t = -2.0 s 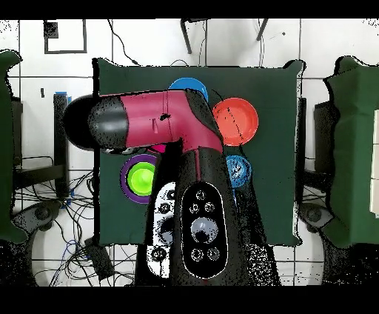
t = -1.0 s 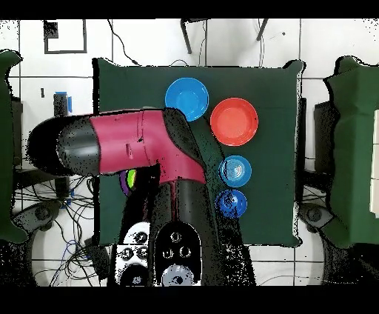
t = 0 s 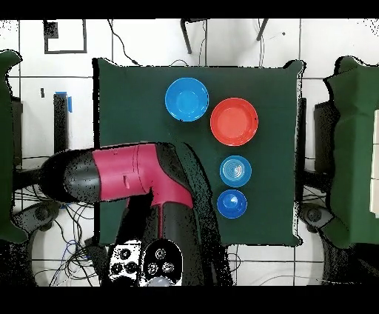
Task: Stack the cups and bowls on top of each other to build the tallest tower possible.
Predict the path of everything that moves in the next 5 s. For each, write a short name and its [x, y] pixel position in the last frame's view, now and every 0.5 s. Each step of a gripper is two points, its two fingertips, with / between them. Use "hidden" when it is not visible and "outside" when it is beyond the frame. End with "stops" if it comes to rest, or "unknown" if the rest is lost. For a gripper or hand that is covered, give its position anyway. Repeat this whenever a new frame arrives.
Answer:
pink cup: hidden hidden [152, 176] [146, 185] [150, 194] [149, 199] [144, 203] [145, 204] [147, 204] [146, 203] [143, 201]
gripper: [139, 160]/[139, 160] [141, 163]/[141, 163] [140, 169]/[140, 169] [134, 180]/[134, 180] [134, 188]/[134, 188] [133, 192]/[133, 192] [128, 195]/[128, 195] [129, 196]/[129, 196] [132, 196]/[132, 196] [130, 196]/[130, 196] [128, 193]/[128, 193]

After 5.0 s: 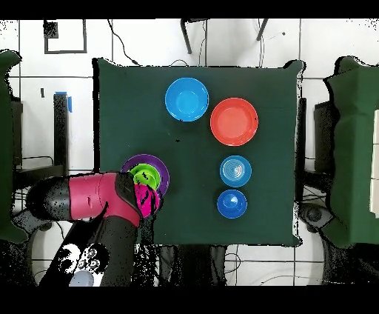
pink cup: [143, 201] [142, 197] [141, 194] [146, 196] [148, 197] [148, 197] [148, 196] [145, 195] [142, 193] [141, 189] [140, 184]
gripper: [128, 193]/[128, 193] [126, 189]/[126, 189] [126, 187]/[126, 187] [132, 188]/[132, 188] [134, 188]/[134, 188] [134, 188]/[134, 188] [134, 188]/[134, 188] [133, 186]/[133, 186] [131, 184]/[131, 184] [130, 181]/[130, 181] [128, 177]/[128, 177]

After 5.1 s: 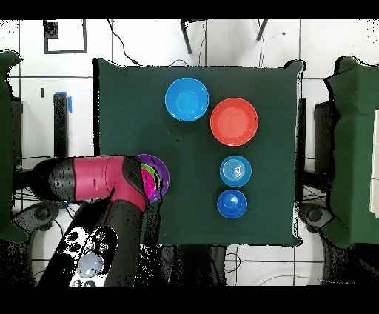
pink cup: [139, 183] [140, 180] [144, 180] [144, 180] [145, 180] [145, 181] [144, 188] [144, 188] [146, 188] [159, 193] [192, 206]
narrow green cup: [142, 179] [140, 174] [143, 174] [143, 174] [143, 174] [143, 174] [144, 180] [144, 180] [144, 180] [151, 183] [180, 197]
wide green cup: [142, 178] [140, 173] [143, 174] [143, 174] [143, 174] [143, 174] [144, 179] [144, 179] [144, 179] [148, 181] [167, 190]
gripper: [128, 174]/[128, 174] [129, 171]/[129, 171] [133, 171]/[133, 171] [134, 171]/[134, 171] [134, 171]/[134, 171] [132, 169]/[136, 172] [128, 167]/[139, 173] [128, 167]/[139, 174] [126, 165]/[137, 172] [122, 163]/[133, 170] [120, 161]/[132, 169]

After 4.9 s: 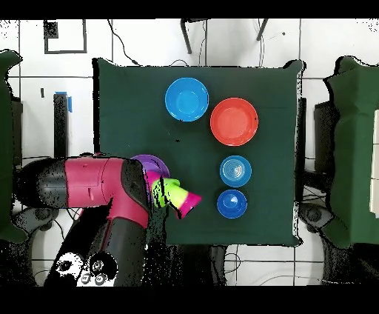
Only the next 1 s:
pink cup: [189, 204] [207, 212] [216, 219]
narrow green cup: [178, 197] [189, 196] [194, 197]
wide green cup: [165, 191] [172, 189] [173, 187]
gripper: [120, 162]/[132, 169] [120, 160]/[133, 167] [130, 160]/[142, 168]

